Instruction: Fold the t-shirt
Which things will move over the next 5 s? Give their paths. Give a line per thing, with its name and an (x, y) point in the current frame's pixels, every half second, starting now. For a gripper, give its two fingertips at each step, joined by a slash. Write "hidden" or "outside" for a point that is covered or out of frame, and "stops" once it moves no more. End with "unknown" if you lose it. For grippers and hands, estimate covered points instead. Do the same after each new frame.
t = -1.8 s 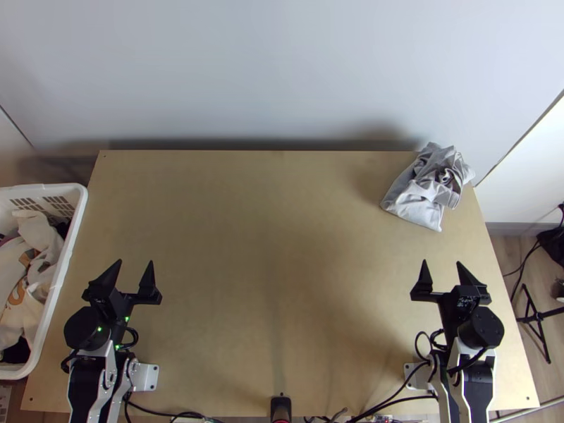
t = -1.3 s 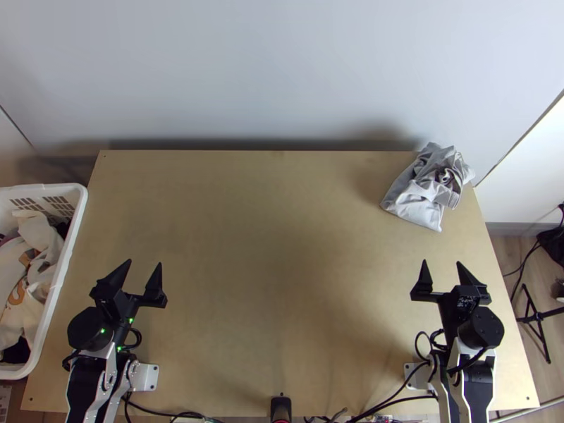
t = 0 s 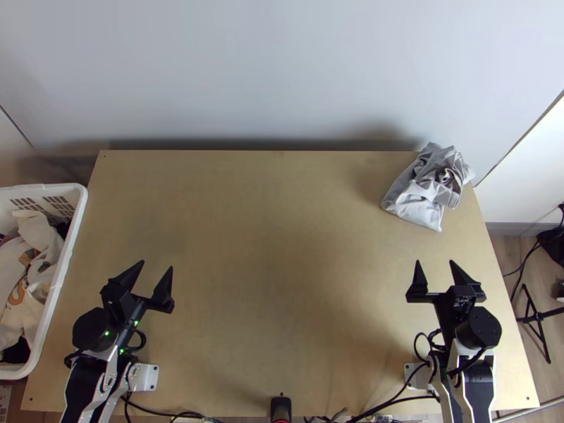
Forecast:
robot's left gripper: (150, 264)/(178, 272) (151, 263)/(180, 272) (118, 253)/(150, 252) (69, 210)/(107, 200) (43, 146)/(85, 133) (36, 167)/(77, 154) (2, 253)/(40, 236) outside/(34, 283) (11, 314)/(45, 299) (23, 317)/(54, 303) (38, 315)/(64, 298)
robot's right gripper: (414, 260)/(450, 259) (414, 255)/(450, 254) (433, 223)/(473, 222) (447, 172)/(491, 172) (428, 149)/(470, 151) (424, 139)/(465, 145) (412, 139)/(453, 142) (403, 141)/(444, 143) (402, 138)/(444, 140) (403, 130)/(445, 133) (398, 127)/(440, 129)

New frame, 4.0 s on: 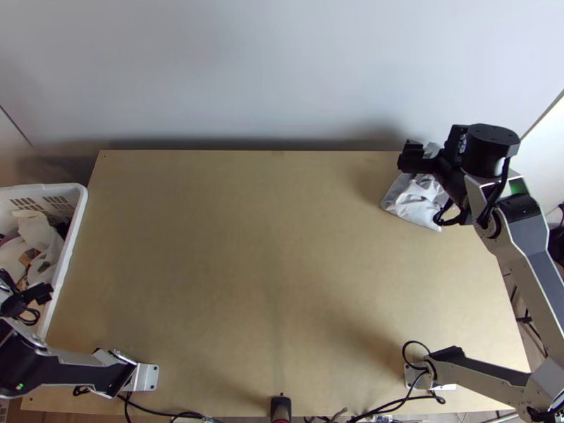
cream t-shirt with orange print: (22, 278) (22, 278) (22, 278) (22, 278) (22, 278) (22, 278) (22, 277) (20, 274) (29, 269) (54, 263) (93, 258)
robot's left gripper: (11, 314)/(45, 299) (23, 317)/(54, 303) (38, 315)/(64, 298) (46, 309)/(67, 291) (54, 316)/(70, 302) (58, 316)/(61, 314) (35, 299)/(37, 297) (7, 275)/(7, 275) (22, 238)/(22, 238) (105, 227)/(105, 227) (193, 234)/(193, 234)
robot's right gripper: (402, 138)/(444, 140) (403, 130)/(445, 133) (398, 127)/(440, 129) (391, 132)/(431, 133) (390, 131)/(430, 130) (387, 133)/(427, 129) (384, 134)/(423, 130) (384, 134)/(425, 130) (384, 133)/(425, 129) (385, 140)/(426, 136) (392, 162)/(430, 160)

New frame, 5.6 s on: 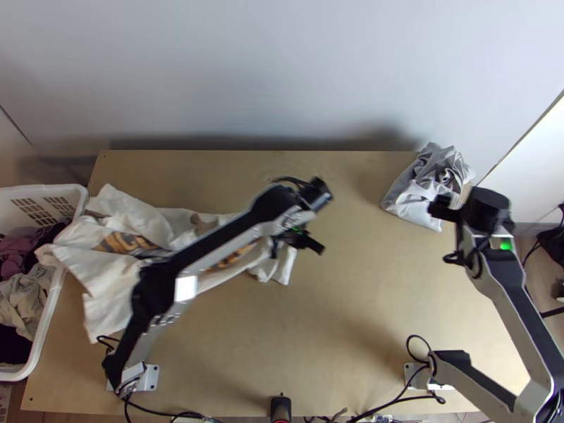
cream t-shirt with orange print: (152, 253) (195, 253) (229, 257) (244, 259) stops
robot's left gripper: (296, 248)/(296, 248) (347, 255)/(348, 255) (383, 272)/(384, 272) (380, 278)/(403, 295) (339, 241)/(365, 254) (249, 241)/(277, 255) (189, 275)/(218, 286) (160, 308)/(191, 315) (161, 323)/(191, 328) (171, 331)/(199, 337) (174, 332)/(201, 339)
robot's right gripper: (445, 190)/(483, 198) (468, 206)/(506, 218) (477, 208)/(515, 224) (486, 204)/(524, 223) (491, 201)/(529, 221) (478, 204)/(516, 221) (462, 206)/(500, 220) (449, 206)/(486, 218) (438, 206)/(473, 217) (413, 223)/(447, 230) (395, 249)/(428, 252)

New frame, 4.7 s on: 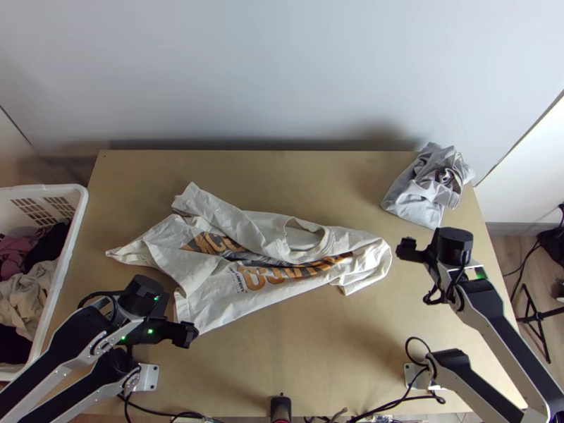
cream t-shirt with orange print: (244, 259) (244, 259) (244, 259) (244, 259) (244, 259) (244, 258) (244, 257) (244, 256) (244, 255) (245, 255) (247, 248)
robot's left gripper: (172, 332)/(199, 339) (175, 332)/(202, 339) (174, 333)/(202, 339) (177, 330)/(204, 337) (181, 331)/(208, 338) (190, 327)/(191, 327) (188, 319)/(188, 319) (186, 316)/(186, 316) (185, 315)/(185, 315) (184, 314)/(184, 314) (181, 304)/(181, 304)
robot's right gripper: (404, 236)/(437, 241) (392, 251)/(425, 253) (391, 252)/(424, 253) (390, 245)/(423, 247) (391, 242)/(425, 243) (391, 247)/(425, 248) (371, 272)/(401, 269) (356, 294)/(385, 287) (354, 288)/(383, 283) (346, 284)/(373, 279) (359, 270)/(364, 269)

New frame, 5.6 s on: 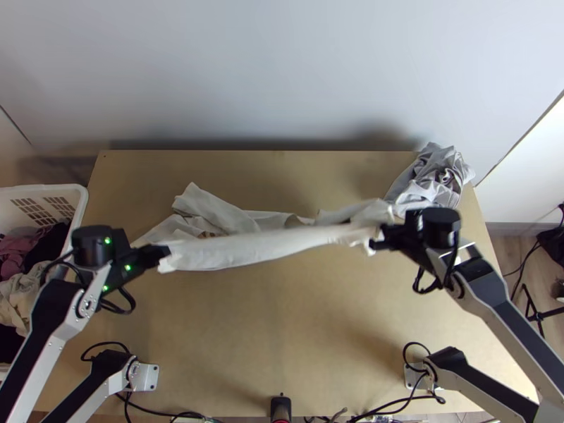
cream t-shirt with orange print: (251, 234) (251, 202) (251, 166) (264, 155) (269, 122) (267, 69) (265, 90) (267, 83) (268, 76) (270, 81) (278, 132)
robot's left gripper: (167, 249)/(167, 249) (153, 187)/(153, 187) (136, 111)/(136, 111) (160, 58)/(160, 58) (140, 18)/(140, 18) outside (130, 7)/(130, 7) (119, 17)/(119, 17) (85, 0)/(85, 0) (100, 27)/(100, 27) (155, 113)/(155, 113)
robot's right gripper: (380, 221)/(384, 220) (400, 158)/(404, 158) (410, 112)/(412, 112) (399, 66)/(402, 67) (408, 11)/(411, 11) outside outside outside outside outside (419, 79)/(421, 79)

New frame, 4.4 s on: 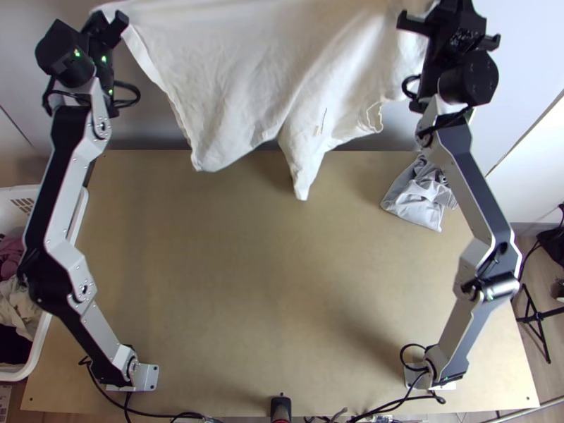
cream t-shirt with orange print: (269, 71) (277, 121) (284, 169) (285, 200) (283, 222) (280, 241) (276, 260) (274, 269) (274, 265) (273, 269) (273, 271)
robot's left gripper: (87, 14)/(87, 14) (151, 101)/(151, 101) (176, 154)/(176, 154) (214, 226)/(214, 226) (213, 299)/(213, 299) (200, 346)/(200, 346) (197, 381)/(197, 381) (206, 314)/(206, 314) (192, 285)/(192, 285) (200, 320)/(203, 320) (199, 331)/(216, 341)
robot's right gripper: outside (428, 61)/(430, 61) (392, 130)/(394, 130) (356, 207)/(357, 207) (338, 276)/(339, 275) (328, 328)/(329, 327) (331, 354)/(331, 353) (338, 294)/(339, 294) (345, 270)/(345, 270) (339, 307)/(340, 305) (334, 322)/(347, 305)

